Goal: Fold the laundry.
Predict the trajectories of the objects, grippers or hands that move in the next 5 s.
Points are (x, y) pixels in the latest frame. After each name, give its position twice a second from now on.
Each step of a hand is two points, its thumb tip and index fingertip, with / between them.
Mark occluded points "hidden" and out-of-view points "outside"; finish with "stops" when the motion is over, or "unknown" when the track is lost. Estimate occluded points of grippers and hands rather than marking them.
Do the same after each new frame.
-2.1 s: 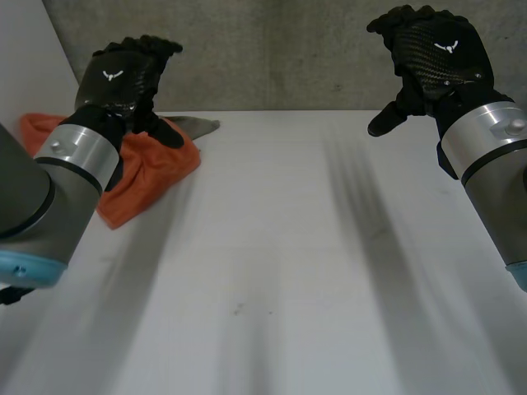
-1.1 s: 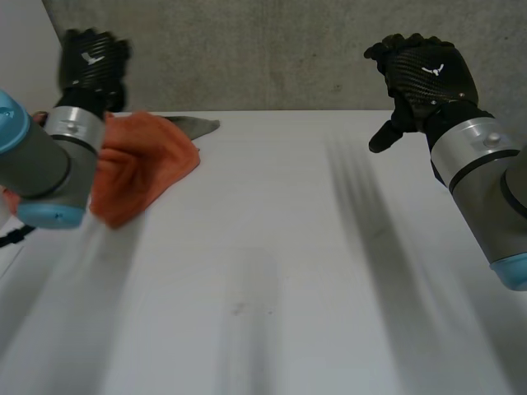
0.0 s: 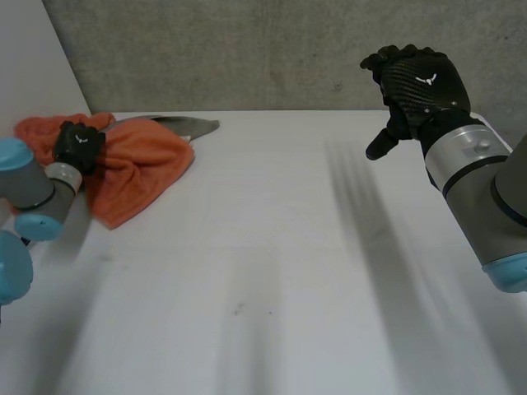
orange towel: (110, 165) (213, 213) (296, 252) (294, 249) (282, 234) (301, 219) (318, 183) (292, 206) (267, 230) (267, 230) (271, 221)
left robot hand: (91, 170)/(104, 137) (156, 196)/(178, 140) (204, 233)/(234, 159) (189, 299)/(220, 228) (193, 304)/(223, 231) (221, 290)/(237, 219) (196, 181)/(203, 146) (196, 199)/(201, 168) (195, 217)/(198, 191) (194, 218)/(198, 192) (185, 209)/(188, 183)
right robot hand: (371, 156)/(362, 65) (385, 162)/(372, 74) (393, 198)/(373, 115) (374, 303)/(339, 238) (341, 202)/(332, 176) (316, 164)/(306, 137) (390, 100)/(378, 72) (376, 189)/(359, 148) (362, 278)/(341, 224) (320, 268)/(309, 228) (338, 227)/(328, 203)

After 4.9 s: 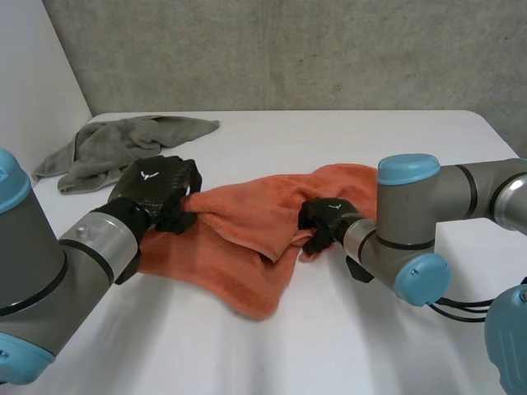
orange towel: (267, 230) (288, 188) (301, 198) (271, 188) (242, 178) (216, 166) (243, 167) (309, 162) (313, 130) (280, 169) (281, 201)
left robot hand: (193, 217)/(195, 192) (153, 175)/(157, 146) (176, 165)/(188, 142) (184, 152)/(200, 120) (191, 139)/(213, 99) (187, 115)/(207, 70) (156, 118)/(169, 77) (143, 131)/(156, 95) (169, 87)/(180, 55) (163, 193)/(175, 158) (143, 248)/(168, 183)
right robot hand: (306, 249)/(301, 226) (464, 137)/(434, 109) (448, 148)/(425, 118) (388, 180)/(373, 135) (328, 211)/(320, 151) (295, 223)/(293, 171) (368, 169)/(360, 140) (462, 81)/(447, 52) (444, 67)/(432, 37) (410, 200)/(394, 165) (415, 245)/(396, 210)

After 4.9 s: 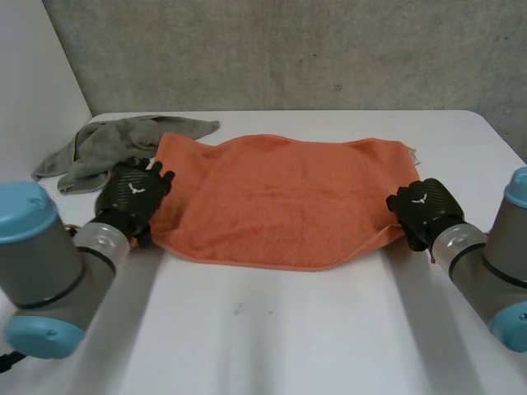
orange towel: (281, 201) (281, 201) (282, 200) (289, 240) (308, 248) (304, 229) (301, 226) (301, 226) (375, 240) (307, 239) (303, 241)
left robot hand: (146, 244)/(171, 175) (133, 265)/(153, 215) (142, 249)/(154, 221) (136, 302)/(152, 283) (163, 247)/(179, 229) (184, 186)/(198, 156) (175, 217)/(189, 150) (174, 229)/(189, 154) (173, 227)/(187, 152) (167, 219)/(179, 141) (169, 222)/(184, 145)
right robot hand: (413, 245)/(393, 210) (425, 242)/(409, 211) (426, 245)/(410, 215) (472, 285)/(440, 253) (470, 247)/(439, 219) (432, 180)/(415, 150) (458, 247)/(439, 203) (476, 248)/(468, 229) outside (254, 251)/(212, 219) (372, 265)/(355, 242)

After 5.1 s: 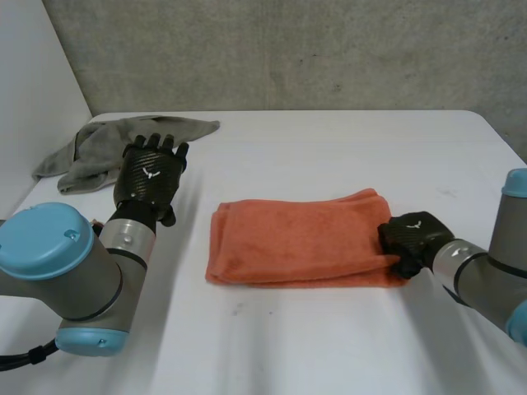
orange towel: (302, 241) (290, 242) (278, 243) (278, 243) (276, 242) (266, 241) (270, 228) (434, 177) (481, 178) (487, 179) (487, 179)
left robot hand: (170, 223)/(184, 146) (212, 247)/(229, 173) (254, 271)/(274, 200) (248, 239)/(271, 159) (243, 211)/(277, 120) (242, 217)/(277, 127) (243, 221)/(277, 133) (242, 229)/(275, 145) (241, 238)/(272, 157) (188, 196)/(207, 118) (120, 141)/(126, 66)
right robot hand: (395, 268)/(383, 246) (355, 270)/(338, 229) (315, 271)/(292, 212) (333, 248)/(314, 182) (344, 273)/(337, 208) (304, 283)/(299, 223) (310, 225)/(303, 193) (478, 163)/(479, 138) outside outside (329, 215)/(299, 141)

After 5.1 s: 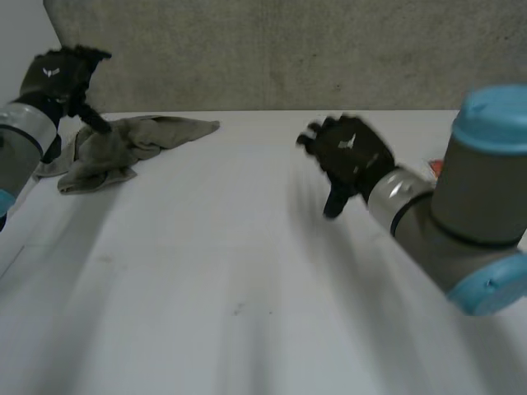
grey towel: (118, 150) (118, 150) (118, 150) (118, 150) (118, 150) (118, 148) (118, 149) (118, 150) (126, 153) (147, 162) (174, 179)
left robot hand: (107, 130)/(110, 55) (102, 159)/(111, 100) (101, 162)/(112, 117) (105, 126)/(111, 91) (110, 168)/(123, 123) (96, 147)/(106, 122) (119, 121)/(129, 92) (118, 145)/(127, 109) (126, 163)/(136, 127) (162, 155)/(175, 124) (194, 161)/(208, 133)
right robot hand: (329, 215)/(299, 141) (353, 261)/(321, 187) (372, 287)/(339, 211) (385, 282)/(353, 204) (392, 285)/(360, 207) (393, 285)/(362, 207) (397, 283)/(366, 206) (402, 282)/(373, 204) (408, 279)/(380, 201) (413, 273)/(386, 195) (412, 272)/(384, 196)

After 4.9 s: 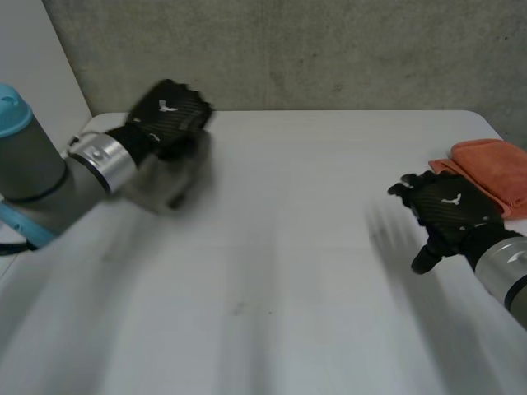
grey towel: (163, 169) (216, 219) (269, 270) (288, 277) (258, 220) (249, 223) (247, 111) (256, 141) (283, 218) (285, 230) (282, 225)
left robot hand: (191, 149)/(205, 122) (206, 212)/(221, 180) (220, 274)/(237, 238) (221, 259)/(237, 221) (200, 127)/(213, 91) (192, 146)/(207, 103) (145, 26)/(161, 18) (171, 105)/(182, 80) (184, 201)/(196, 170) (176, 208)/(186, 178) (164, 193)/(171, 165)
right robot hand: (417, 269)/(390, 191) (392, 282)/(358, 215) (368, 295)/(325, 239) (354, 271)/(311, 217) (356, 190)/(324, 125) (309, 217)/(289, 179) (326, 73)/(320, 47) (361, 180)/(331, 145) (372, 222)/(341, 172) (386, 220)/(356, 179) (400, 207)/(372, 181)

